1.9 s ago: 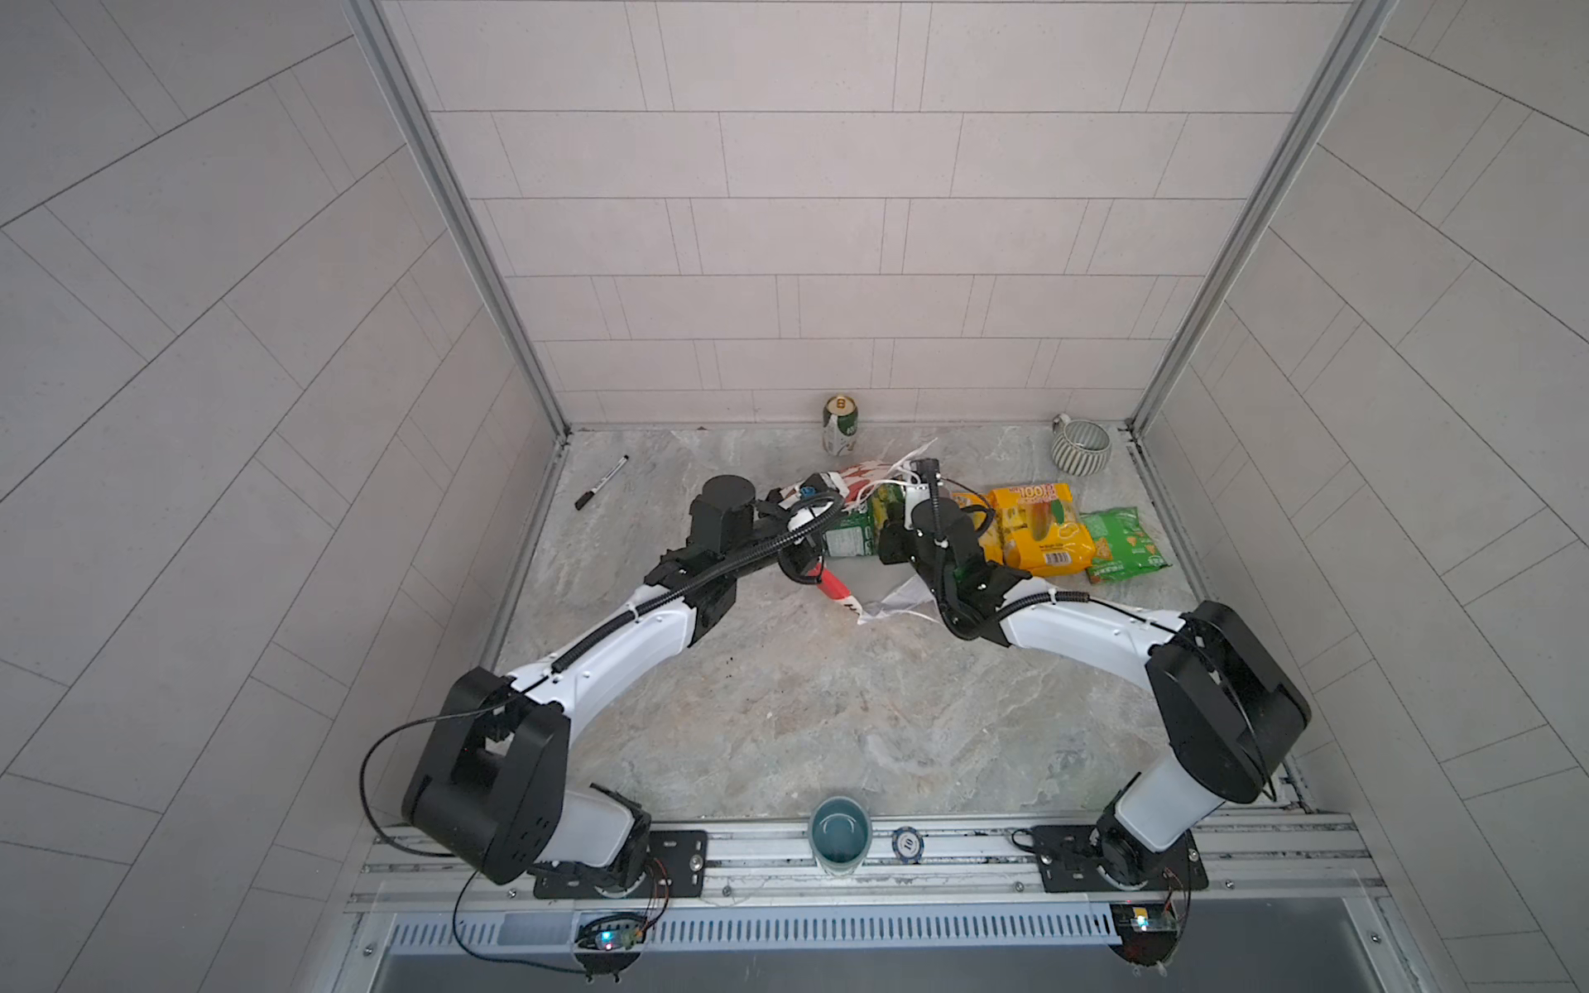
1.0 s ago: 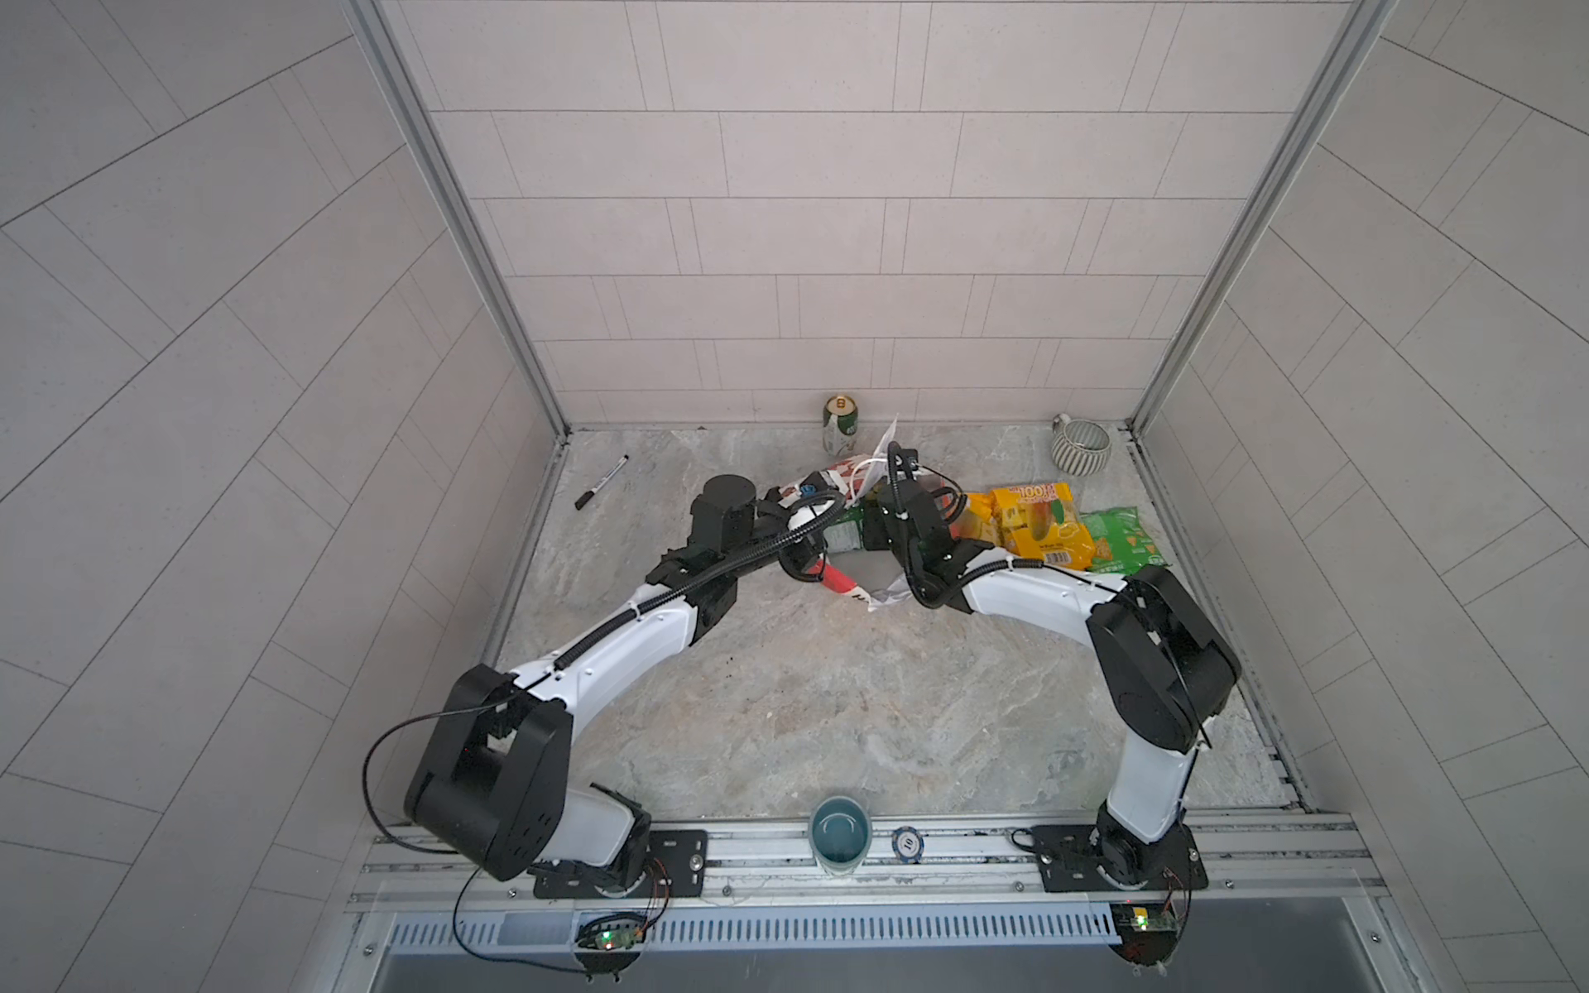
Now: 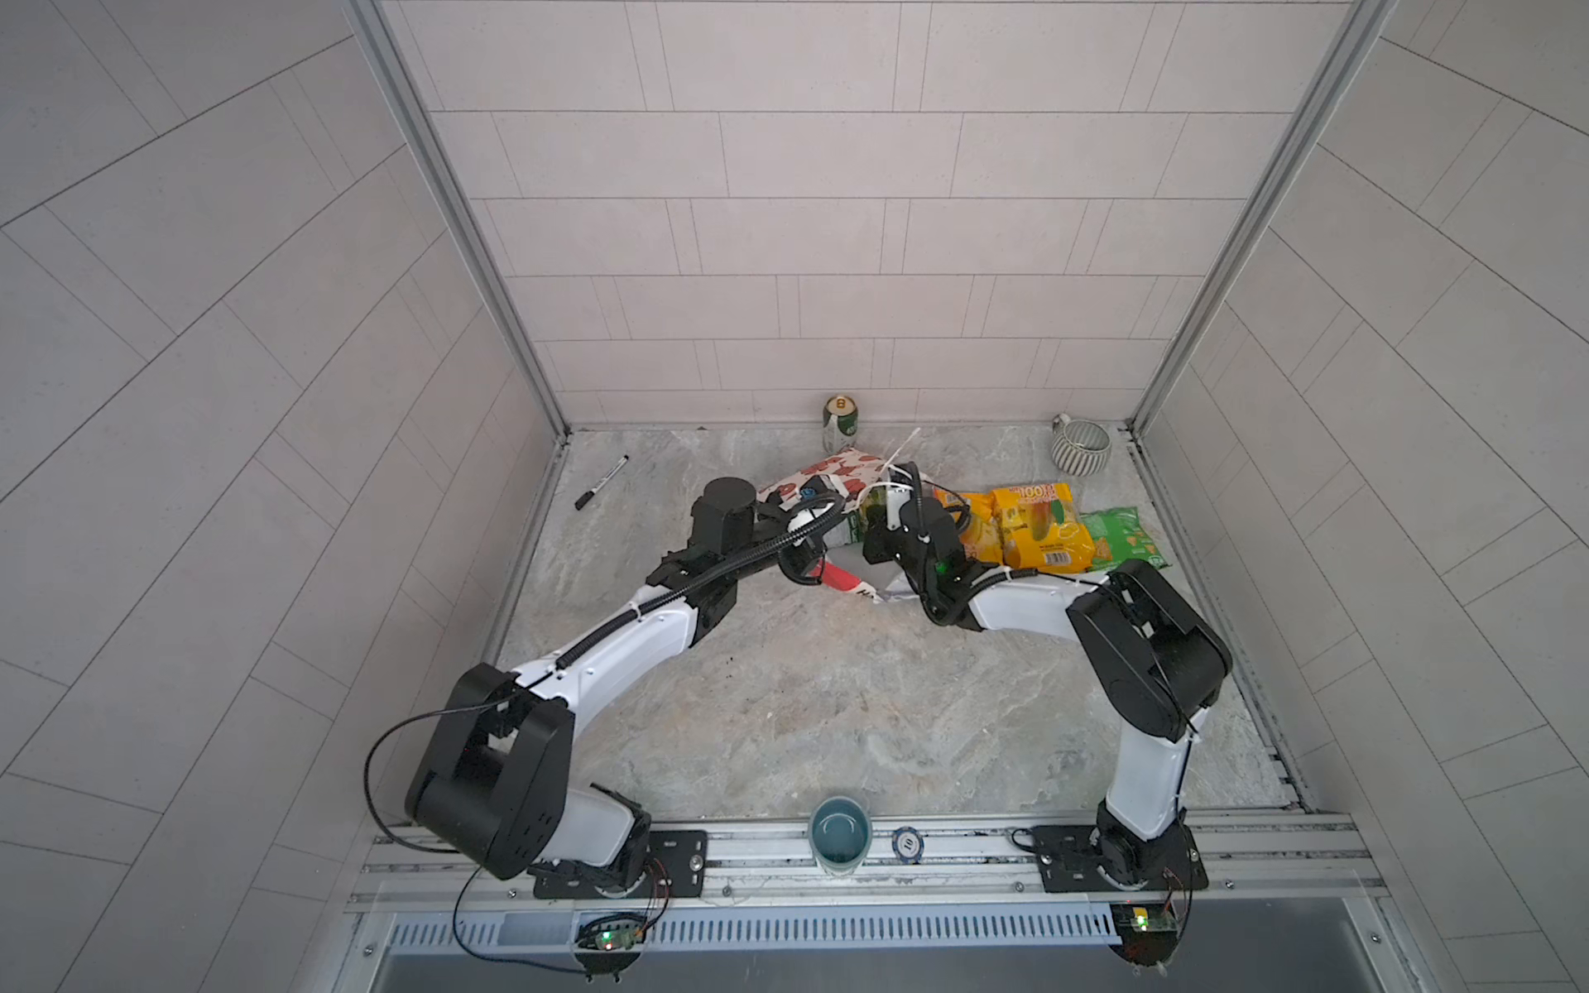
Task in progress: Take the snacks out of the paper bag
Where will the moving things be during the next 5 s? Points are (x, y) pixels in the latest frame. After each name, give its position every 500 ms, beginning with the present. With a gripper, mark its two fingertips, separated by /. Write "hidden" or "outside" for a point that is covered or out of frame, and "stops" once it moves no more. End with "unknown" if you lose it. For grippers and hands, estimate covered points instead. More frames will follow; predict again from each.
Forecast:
yellow-green candy packet: (869, 514) (871, 514) (864, 514) (862, 511) (868, 515) (878, 517) (887, 524) (904, 525) (961, 519) (1027, 556) (1065, 604)
right gripper: (859, 516)/(871, 506) (863, 512)/(876, 502) (849, 511)/(862, 501) (852, 514)/(859, 506) (869, 519)/(876, 513) (889, 523)/(896, 518) (907, 531)/(912, 526) (932, 527)/(937, 522) (987, 513)/(992, 508) (1048, 549)/(1051, 542) (1081, 589)/(1083, 582)

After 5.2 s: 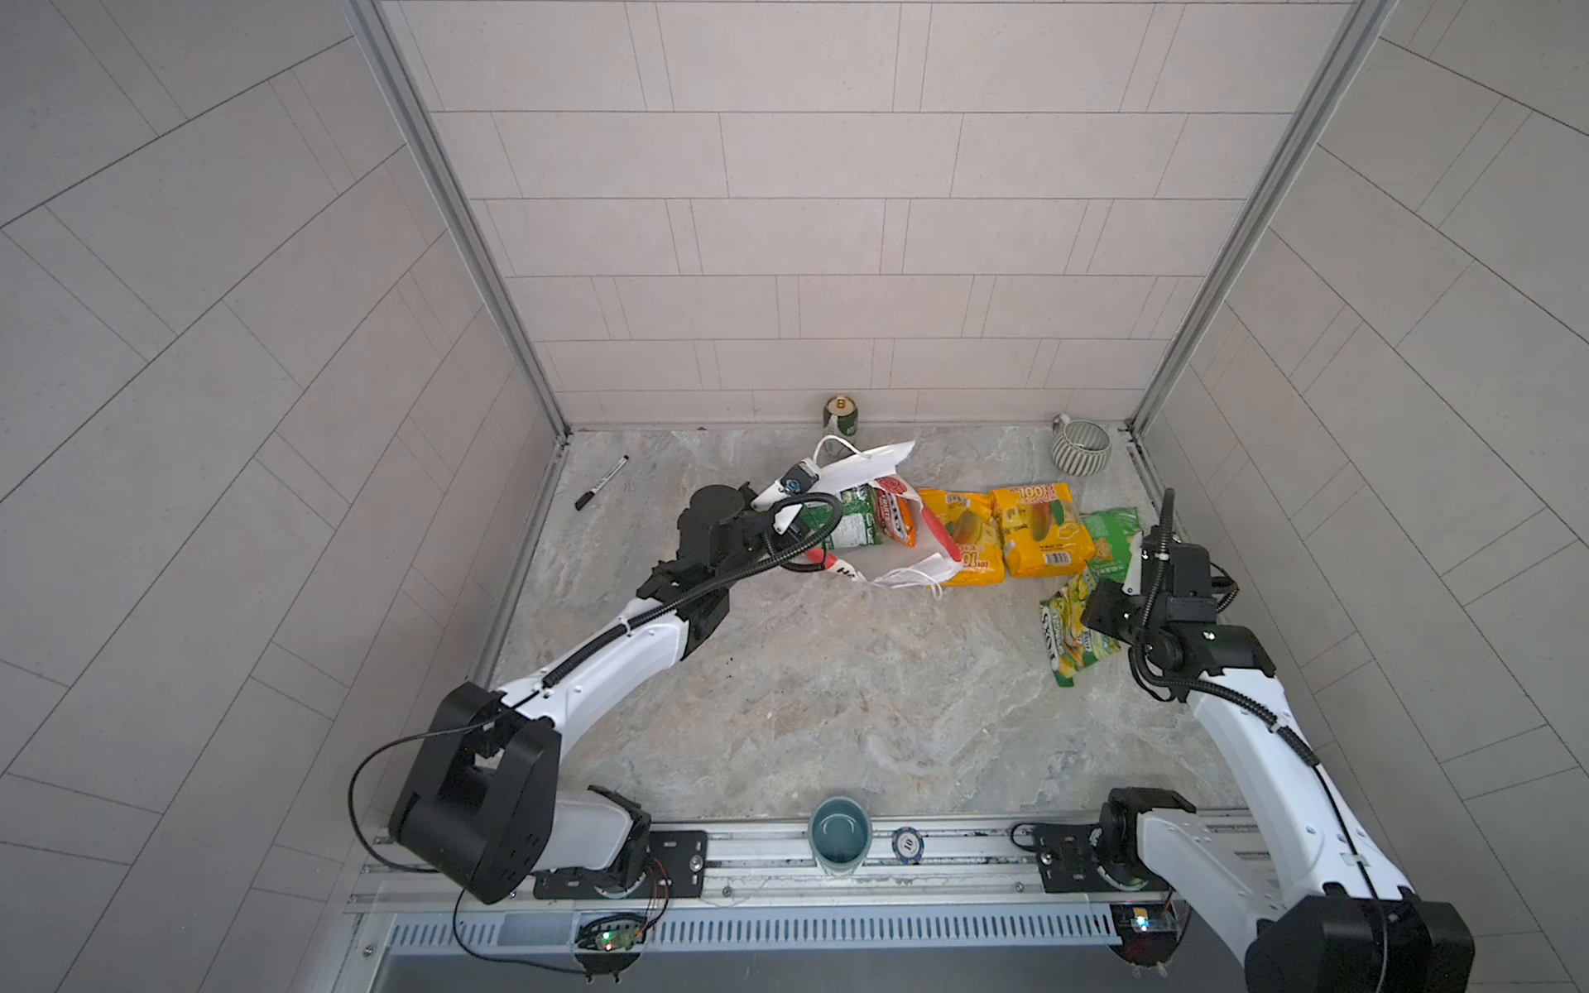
yellow-green candy packet: (1073, 623) (1081, 621) (1095, 619) (1103, 622) (1111, 620) (1131, 616) (1134, 612) (1137, 604) (1145, 616) stops
right gripper: (1085, 603)/(1088, 596) (1097, 597)/(1100, 589) (1092, 604)/(1098, 596) (1053, 635)/(1064, 625) (1045, 636)/(1057, 626) (1068, 636)/(1079, 626) (1061, 622)/(1072, 612) (1058, 602)/(1070, 592) (1044, 564)/(1055, 548) (935, 526)/(939, 508) (906, 536)/(913, 519)

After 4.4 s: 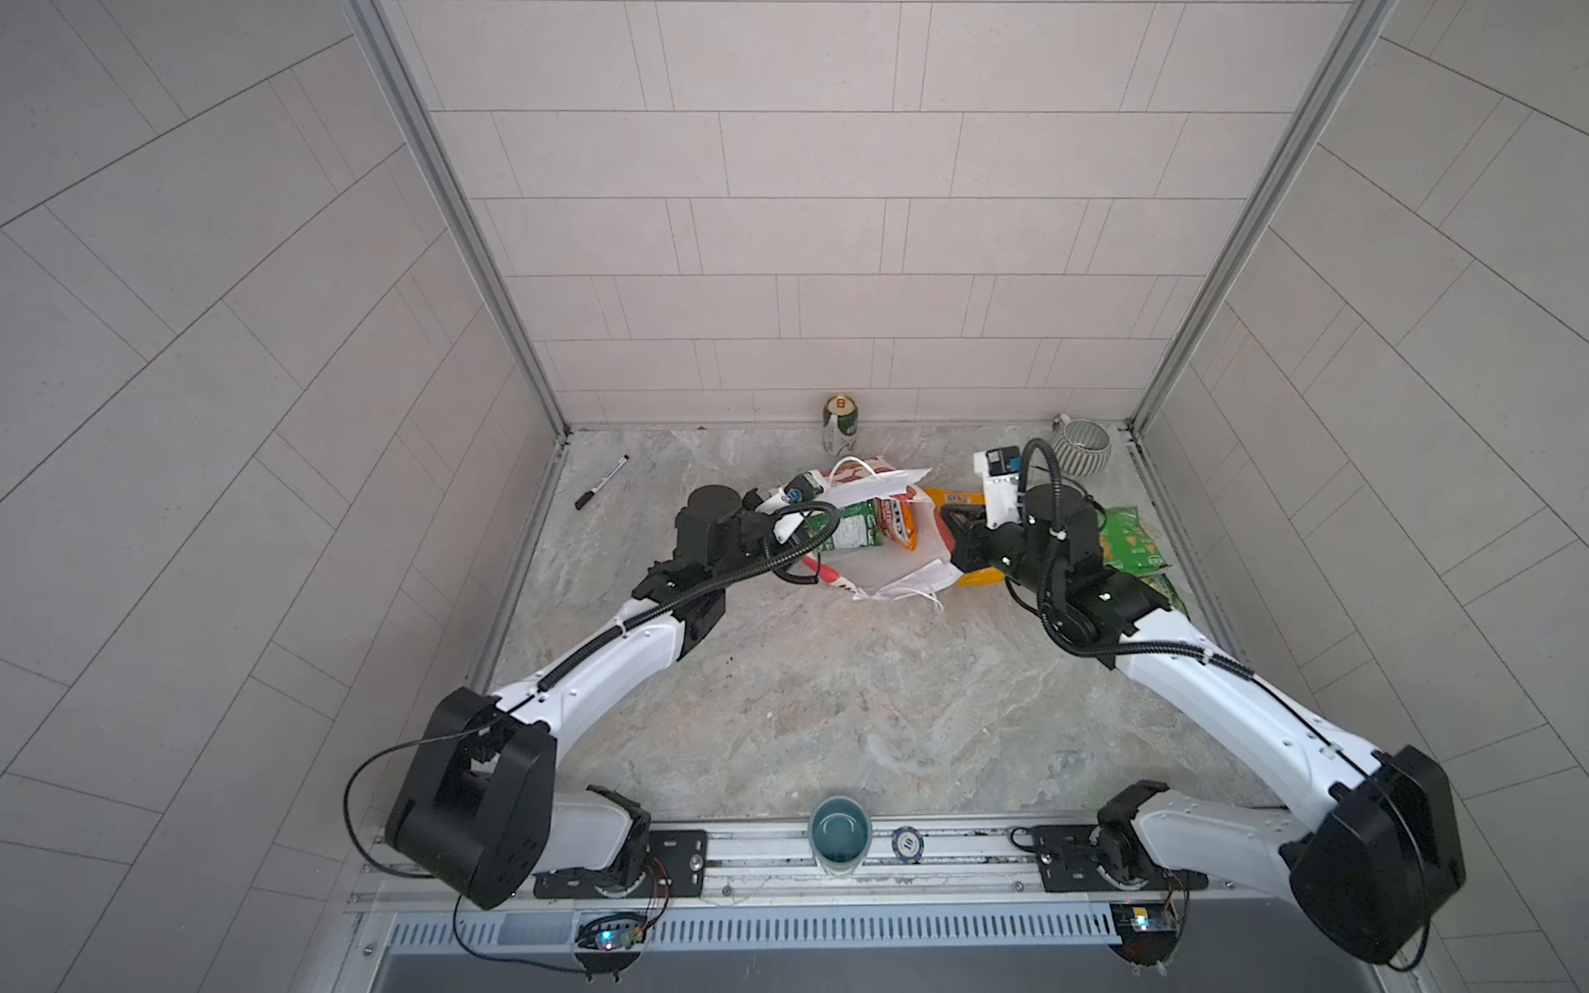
right gripper: (941, 524)/(944, 506) (912, 534)/(918, 516) (883, 544)/(893, 527) (863, 546)/(876, 529) (852, 541)/(866, 525) (841, 536)/(856, 521) (837, 535)/(852, 519) (833, 534)/(848, 517) (832, 532)/(847, 515) (842, 533)/(857, 518) (853, 534)/(868, 519)

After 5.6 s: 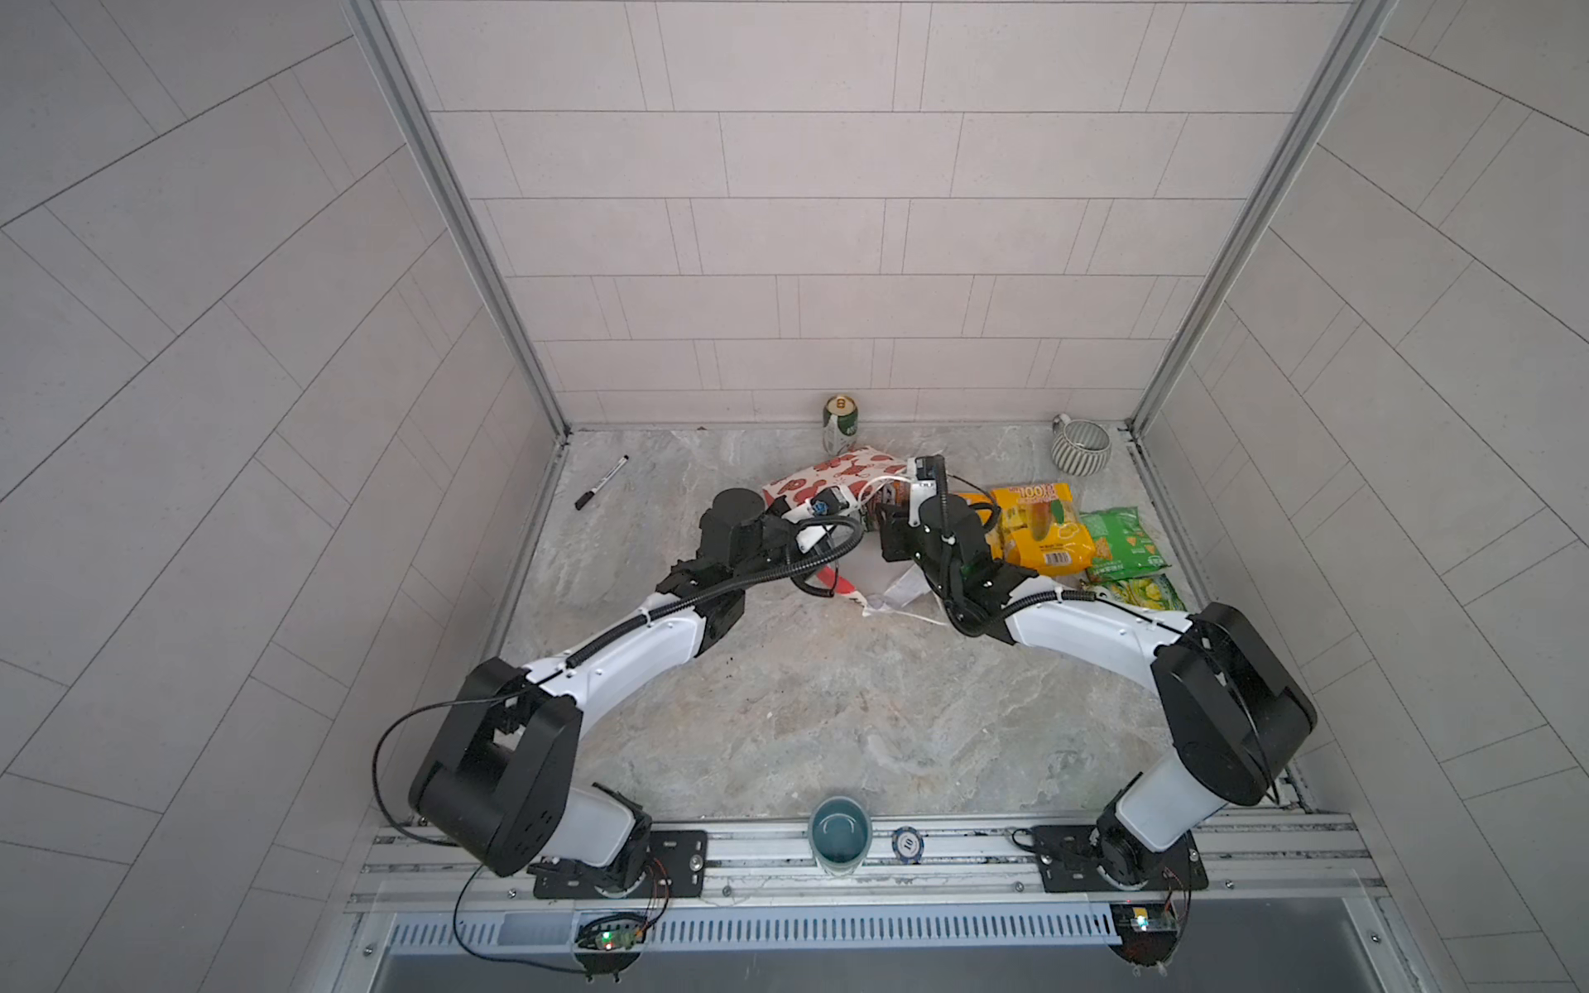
red-patterned white paper bag: (849, 519) (847, 515) (844, 511) (844, 509) (844, 509) (842, 508) (842, 508) (848, 512) (854, 516) (841, 504) (829, 494)
orange Fox's candy packet: (886, 514) hidden hidden (882, 516) (886, 516) (884, 516) hidden hidden (896, 517) (902, 524) (946, 524)
right gripper: (876, 521)/(889, 509) (869, 520)/(881, 508) (862, 519)/(874, 507) (870, 526)/(882, 514) (876, 522)/(888, 510) (865, 526)/(876, 514) (866, 523)/(876, 513) (878, 526)/(886, 517) (889, 530)/(897, 522) (898, 539)/(906, 531) (946, 540)/(953, 532)

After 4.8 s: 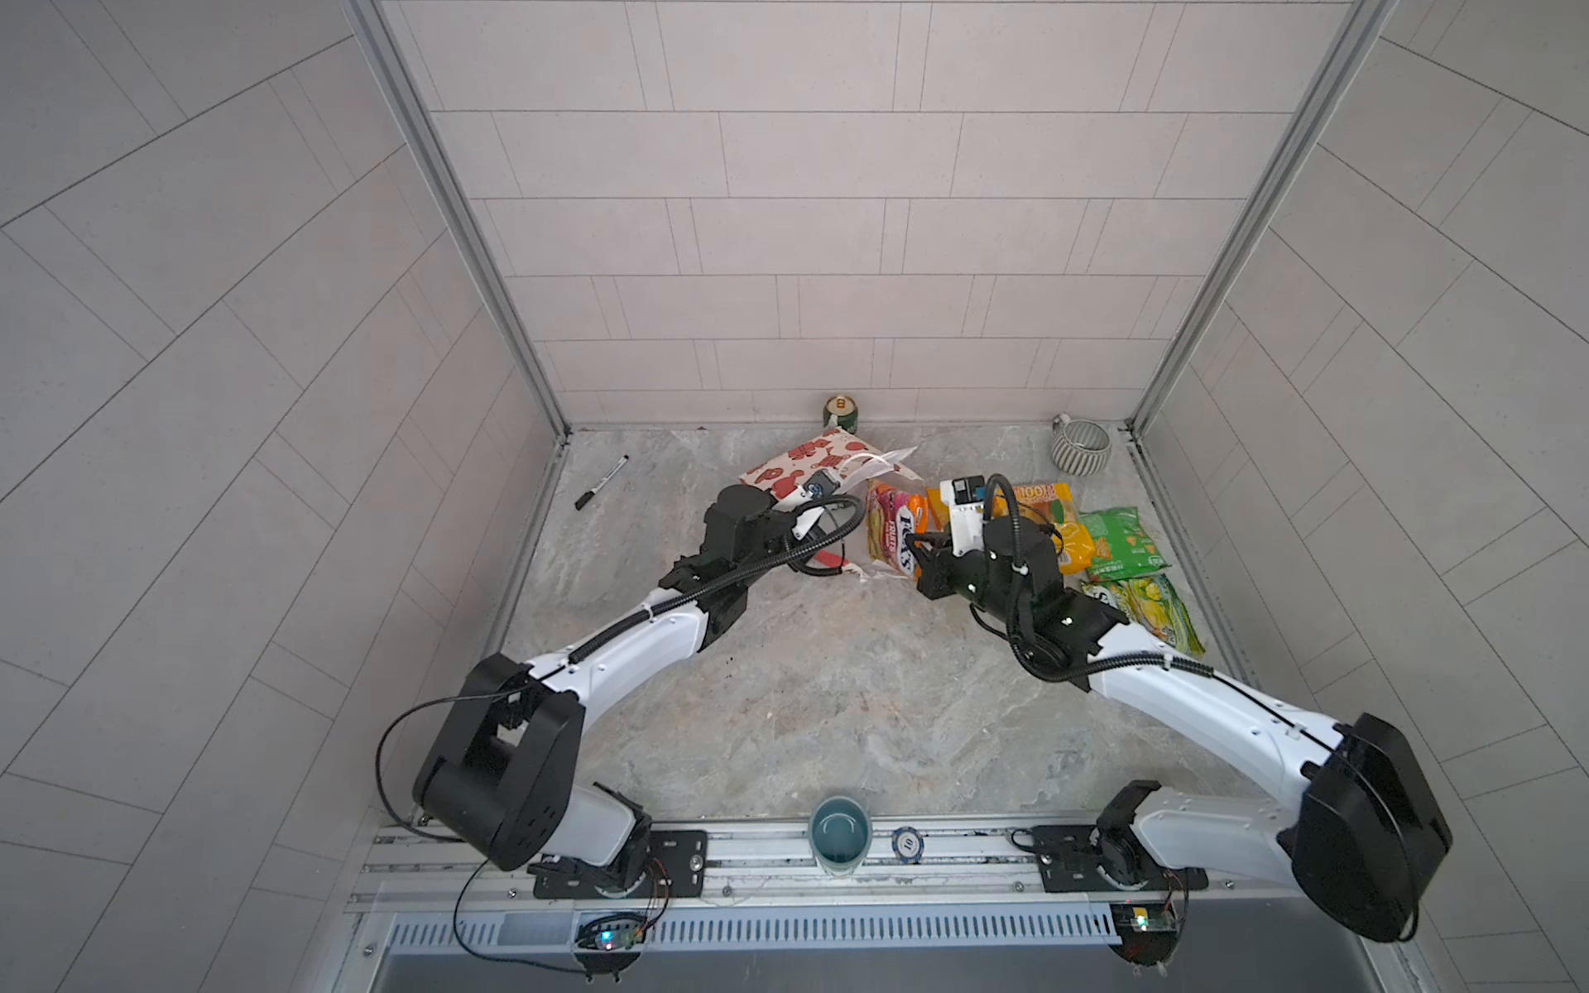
orange Fox's candy packet: (909, 526) (988, 521) (1052, 578) (1077, 617) (1074, 625) (1073, 625) (1073, 624) (1070, 622) (1063, 621) (1056, 624) (1053, 631)
right gripper: (906, 541)/(914, 534) (991, 538)/(998, 530) (1056, 589)/(1063, 581) (1075, 626)/(1085, 619) (1078, 638)/(1088, 631) (1080, 640)/(1090, 633) (1078, 637)/(1088, 630) (1074, 634)/(1085, 626) (1066, 624)/(1080, 615) (1057, 599)/(1077, 590) (1026, 585)/(1048, 580)

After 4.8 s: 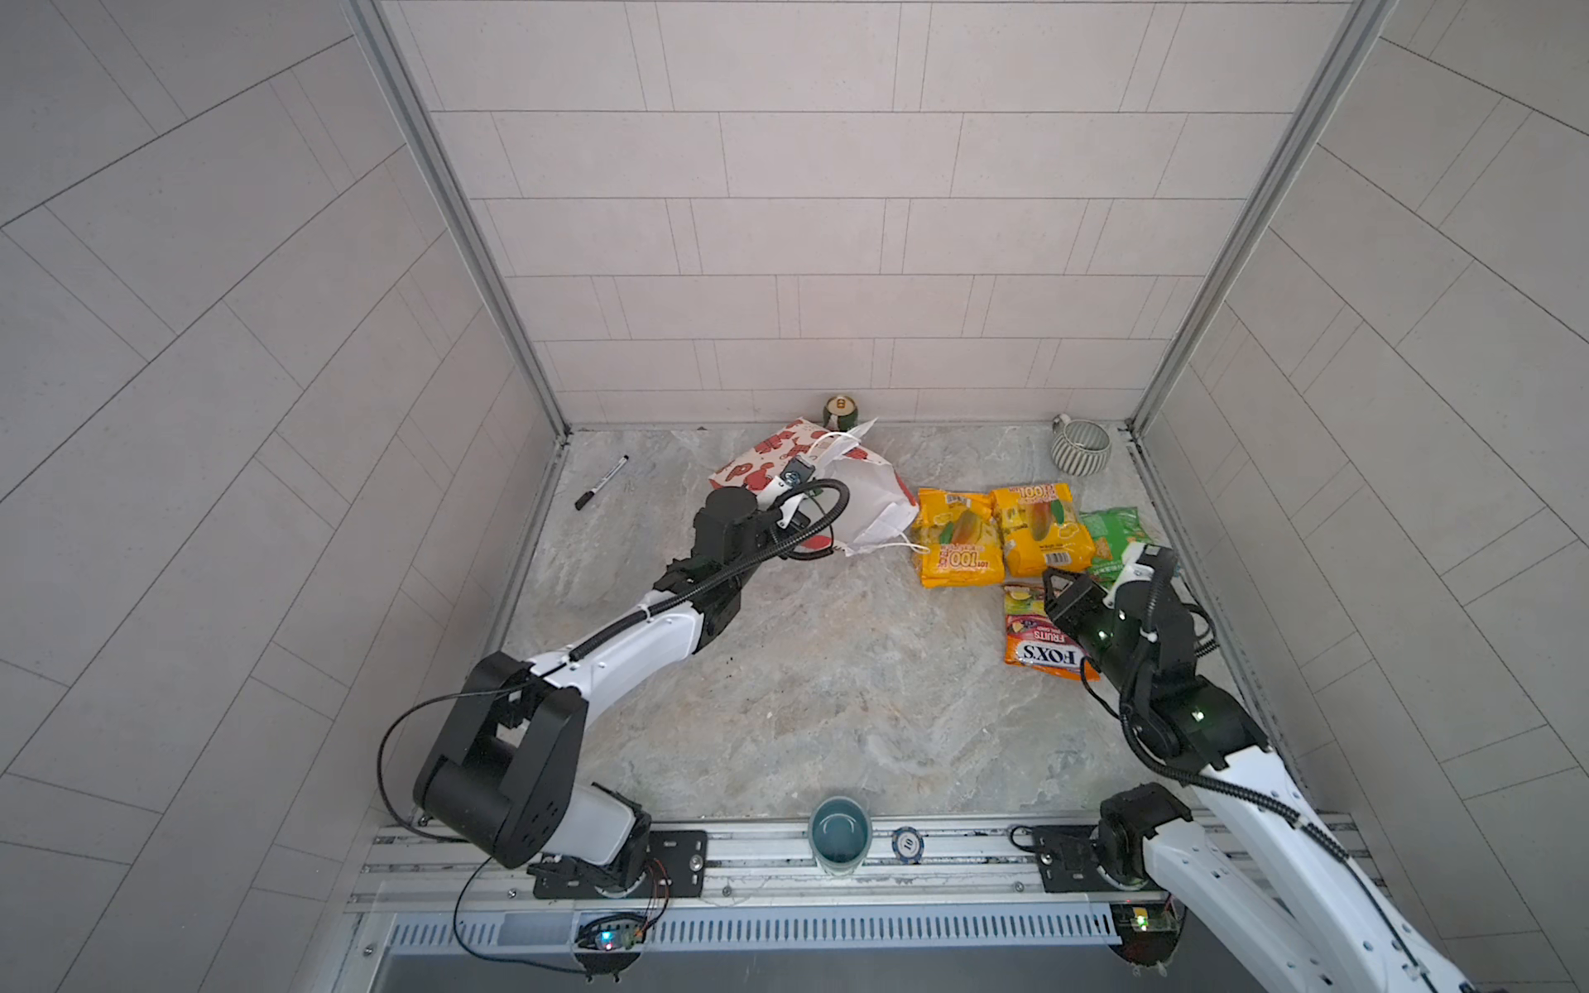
left gripper: (814, 464)/(819, 472) (814, 464)/(819, 472) (814, 464)/(819, 472) (814, 464)/(819, 472) (819, 472)/(824, 480) (828, 491)/(833, 498) (837, 509)/(842, 516) (844, 516)/(849, 524) (844, 514)/(849, 521) (837, 506)/(842, 514) (833, 502)/(838, 510)
right gripper: (1045, 576)/(1070, 573) (987, 603)/(1004, 592) (981, 614)/(996, 602) (986, 613)/(1001, 600) (920, 558)/(924, 541) (871, 548)/(873, 531) (848, 564)/(855, 546) (835, 570)/(845, 553) (840, 559)/(849, 541) (847, 536)/(854, 516) (837, 535)/(847, 516)

